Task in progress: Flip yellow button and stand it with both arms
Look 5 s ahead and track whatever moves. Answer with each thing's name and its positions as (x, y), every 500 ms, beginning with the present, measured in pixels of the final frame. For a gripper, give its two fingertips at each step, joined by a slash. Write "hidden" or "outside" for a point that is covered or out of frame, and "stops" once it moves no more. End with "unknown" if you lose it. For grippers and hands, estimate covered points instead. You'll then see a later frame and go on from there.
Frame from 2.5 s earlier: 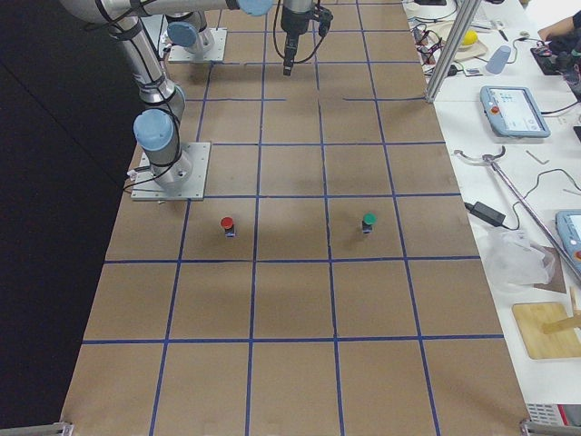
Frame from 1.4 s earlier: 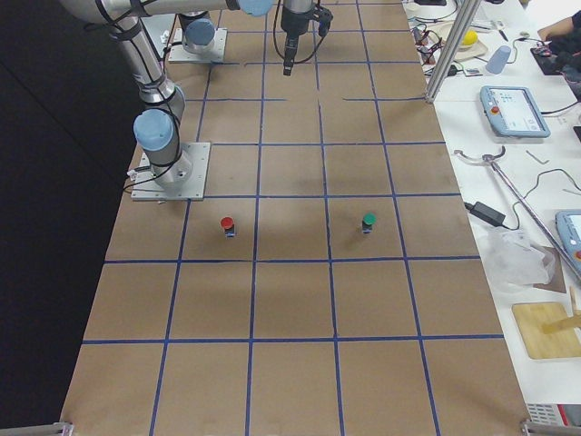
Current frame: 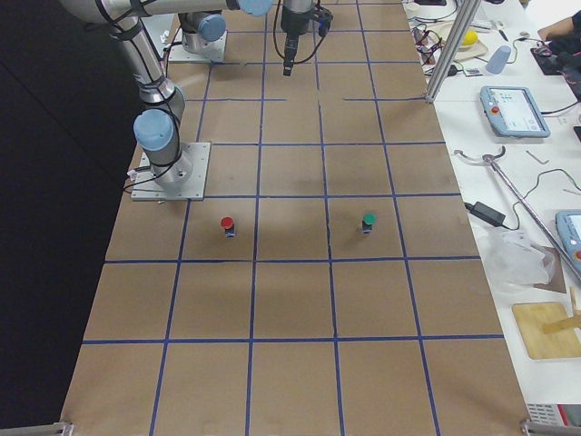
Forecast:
robot's left gripper: (296, 7)/(302, 13) (297, 11)/(300, 14) (302, 20)/(306, 21) (312, 37)/(317, 36) (313, 35)/(320, 32) (306, 23)/(314, 18) (308, 11)/(317, 5) stops
robot's right gripper: (290, 58)/(286, 75) (290, 58)/(287, 75) (292, 55)/(289, 73) (297, 42)/(289, 62) (312, 33)/(296, 54) (324, 25)/(303, 45) (325, 20)/(303, 38) (327, 15)/(303, 32) (326, 8)/(301, 25) (320, 5)/(297, 20) (317, 7)/(299, 18)

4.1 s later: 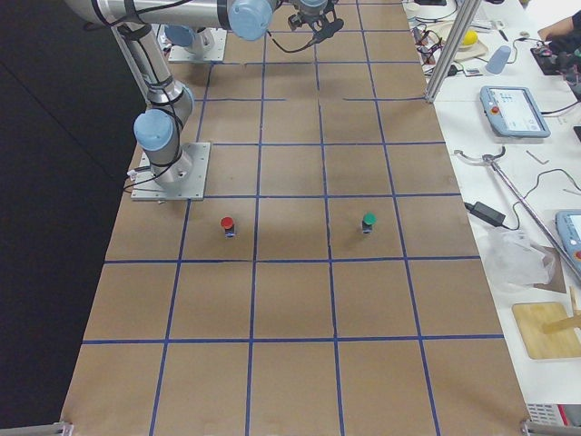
yellow push button: hidden hidden hidden hidden hidden hidden (317, 41) (309, 77) (302, 113) (295, 148) (292, 181)
robot's left gripper: (308, 7)/(317, 2) (308, 7)/(317, 1) (308, 6)/(317, 1) (308, 6)/(317, 1) (306, 6)/outside (299, 7)/outside (315, 19)/(339, 6) (321, 27)/(340, 21) (312, 16)/(317, 23) outside/(318, 3) outside
robot's right gripper: (325, 8)/(301, 24) (320, 5)/(297, 20) (316, 7)/(300, 17) (315, 5)/(303, 13) (316, 5)/(304, 12) (319, 9)/(308, 16) (325, 31)/(315, 41) (308, 73)/(305, 84) (301, 109)/(306, 119) (295, 145)/(303, 153) (290, 172)/(301, 177)

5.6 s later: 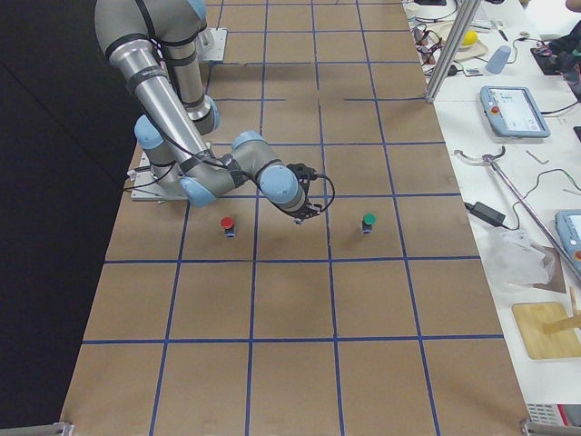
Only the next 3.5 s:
robot's right gripper: (297, 210)/(309, 213) (295, 217)/(307, 219) (296, 217)/(307, 219) (289, 216)/(312, 221) (283, 203)/(308, 215) (283, 170)/(300, 191) (292, 113)/(298, 138) (289, 72)/(286, 92)

